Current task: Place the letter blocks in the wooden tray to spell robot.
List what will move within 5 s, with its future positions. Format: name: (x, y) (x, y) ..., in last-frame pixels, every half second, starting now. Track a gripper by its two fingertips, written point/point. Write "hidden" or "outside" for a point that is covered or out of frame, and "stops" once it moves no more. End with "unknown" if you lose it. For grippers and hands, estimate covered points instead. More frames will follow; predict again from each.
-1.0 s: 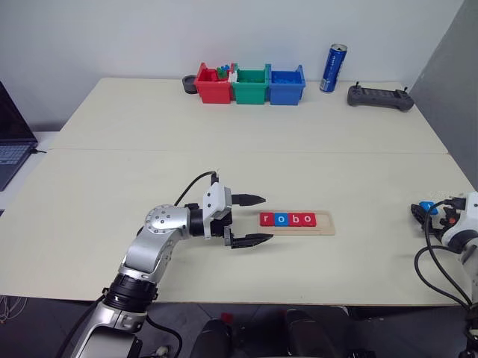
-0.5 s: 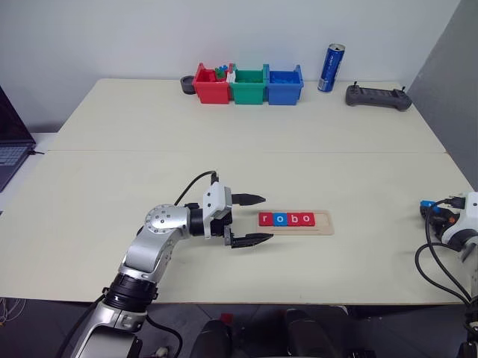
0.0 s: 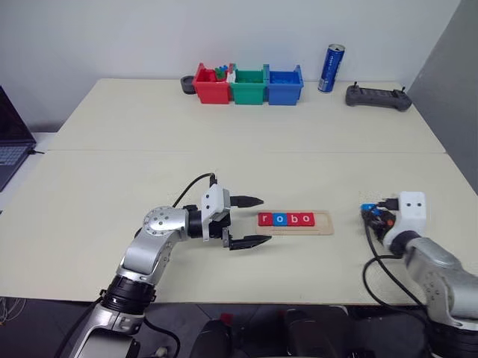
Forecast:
blue letter t block: (370, 210) (362, 213) (361, 219) (360, 223) (351, 220) (342, 217) (331, 214) (326, 217) (324, 221) stops
right gripper: (374, 206)/(361, 212) (374, 206)/(360, 220) (381, 208)/(366, 229) (382, 209)/(369, 236) (365, 208)/(356, 231) (348, 207)/(342, 226) (329, 207)/(326, 222) (323, 210)/(322, 225) (322, 208)/(321, 229) (322, 202)/(322, 231) (324, 198)/(324, 227)

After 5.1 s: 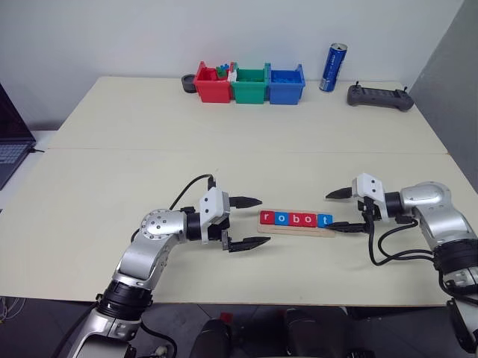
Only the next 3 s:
left gripper: (262, 202)/(271, 238) (263, 202)/(272, 237) (264, 202)/(272, 237) (260, 204)/(267, 239) (250, 207)/(258, 241) (241, 209)/(249, 243) (236, 210)/(245, 244)
right gripper: (325, 197)/(324, 226) (334, 203)/(333, 222) (334, 219)/(334, 221) (335, 221)/(334, 225) (335, 220)/(332, 233) (334, 219)/(331, 240) (338, 221)/(332, 252)

